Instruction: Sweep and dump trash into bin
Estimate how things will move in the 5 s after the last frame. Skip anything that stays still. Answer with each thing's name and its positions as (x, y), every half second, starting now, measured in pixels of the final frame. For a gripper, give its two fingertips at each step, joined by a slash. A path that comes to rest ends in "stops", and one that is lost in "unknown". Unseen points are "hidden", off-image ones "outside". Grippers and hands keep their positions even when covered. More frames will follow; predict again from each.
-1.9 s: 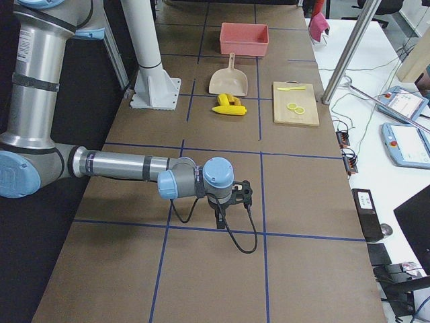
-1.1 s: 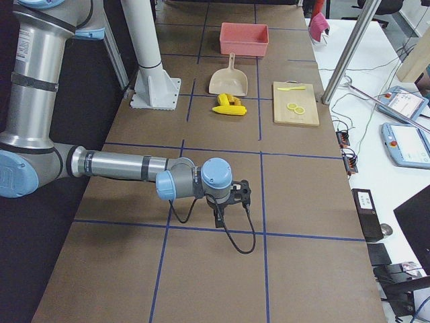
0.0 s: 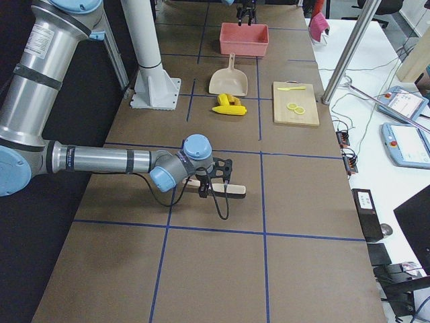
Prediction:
beige hand brush with black bristles: (219, 189) (219, 189) (219, 189) (219, 188) (221, 180) (223, 171) (224, 163) (224, 156) (222, 144) (219, 130) (216, 120)
robot's left gripper: (248, 28)/(239, 28) (245, 44)/(234, 44) (239, 54)/(227, 54) (237, 56)/(223, 56) (237, 61)/(223, 61) (234, 63)/(221, 63) (233, 66)/(220, 66) (234, 67)/(223, 67) (233, 69)/(229, 69) stops
robot's right gripper: (210, 173)/(207, 193) (203, 173)/(199, 191) (196, 177)/(194, 193) (196, 183)/(196, 189) (199, 176)/(199, 181) (202, 167)/(201, 171) (202, 163)/(202, 168) (202, 157)/(202, 162) (198, 142)/(198, 146) (198, 126)/(197, 131) (198, 115)/(197, 119)

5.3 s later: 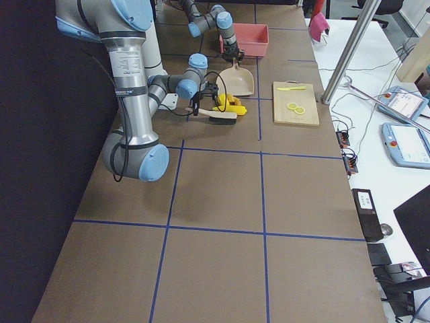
beige hand brush with black bristles: (214, 115) (215, 114) (216, 112) (217, 110) (219, 107) (221, 104) (227, 104) (231, 109) (231, 122) (230, 129) (229, 134)
beige dustpan: (235, 79) (232, 82) (229, 86) (232, 92) (232, 94) (232, 96) (237, 91) (244, 76) (254, 46) (258, 26) (257, 11)
yellow toy corn cob: (230, 110) (230, 110) (230, 110) (232, 110) (234, 106) (235, 102) (239, 95) (246, 80) (256, 49) (259, 29) (259, 13)
small yellow toy vegetable: (223, 100) (223, 100) (223, 100) (221, 100) (222, 99) (222, 98) (225, 93) (231, 79) (242, 49) (246, 28) (247, 12)
tan toy ginger root: (234, 100) (234, 101) (234, 101) (235, 98) (235, 97) (236, 97) hidden hidden hidden hidden (258, 4)
robot's left gripper: (238, 67)/(233, 68) (237, 67)/(232, 67) (235, 73)/(230, 73) (236, 78)/(232, 79) (236, 83)/(231, 84) (236, 86)/(231, 87) (237, 85)/(233, 86) (243, 71)/(238, 72) (251, 44)/(246, 45) (258, 16)/(253, 17) outside/(253, 1)
robot's right gripper: (196, 112)/(195, 115) (195, 110)/(195, 114) (197, 109)/(197, 112) (198, 106)/(198, 110) (199, 103)/(199, 107) (201, 100)/(201, 104) (207, 98)/(207, 101) (209, 104)/(209, 108) (209, 117)/(208, 121) (207, 125)/(206, 129) (206, 130)/(205, 134)

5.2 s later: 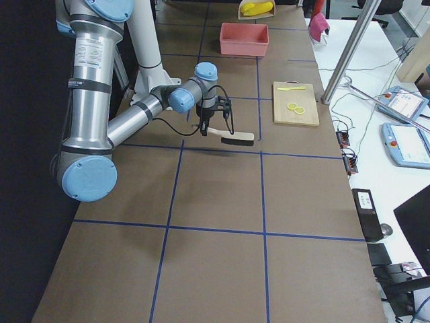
beige hand brush with black bristles: (228, 136) (228, 136) (228, 137) (228, 137) (229, 137) (229, 137) (228, 143) (223, 156) (218, 164) (215, 169) (213, 171)
beige dustpan: (257, 6) (257, 6) (257, 6) (257, 6) (248, 28) (238, 52) (233, 68) (234, 74) stops
yellow toy corn cob: (259, 9) (258, 17) hidden hidden hidden hidden hidden hidden hidden hidden hidden
small yellow toy vegetable: (247, 7) (248, 7) (242, 19) (232, 39) hidden hidden hidden hidden hidden hidden hidden
tan toy ginger root: (258, 4) (260, 4) (257, 17) (252, 38) stops
robot's left gripper: outside outside outside outside (264, 5)/(259, 5) (245, 41)/(241, 41) (236, 60)/(231, 60) (237, 64)/(232, 64) (237, 64)/(232, 64) (242, 60)/(232, 61) (257, 37)/(244, 41)
robot's right gripper: (205, 131)/(205, 135) (205, 132)/(204, 136) (205, 132)/(205, 136) (205, 131)/(205, 135) (205, 131)/(205, 135) (206, 131)/(206, 136) (205, 136)/(204, 141) (199, 151)/(198, 156) (192, 158)/(192, 163) (188, 163)/(188, 167) (188, 167)/(188, 172)

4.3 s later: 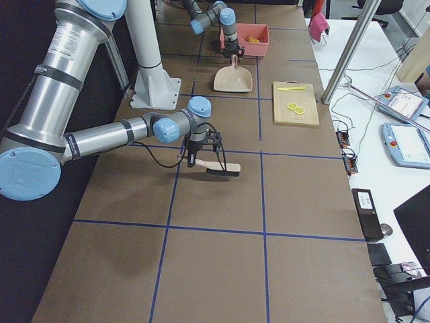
beige hand brush with black bristles: (215, 168) (214, 170) (213, 173) (216, 177) (216, 183) (215, 184) (214, 183) (214, 183) (214, 183) hidden hidden
robot's left gripper: (237, 64)/(232, 64) (254, 45)/(240, 48) (259, 29)/(246, 33) (262, 20)/(249, 25) (263, 17)/(250, 21) (263, 17)/(250, 21) (263, 16)/(250, 21) (263, 11)/(251, 16) outside/(251, 2) outside outside
robot's right gripper: (190, 161)/(190, 166) (188, 166)/(188, 171) (190, 167)/(189, 172) (193, 171)/(193, 176) (193, 178)/(192, 183) (192, 179)/(191, 184) (192, 176)/(190, 187) (197, 169)/(195, 187) (203, 179)/(202, 199) (215, 197)/(215, 219) (231, 203)/(231, 226)

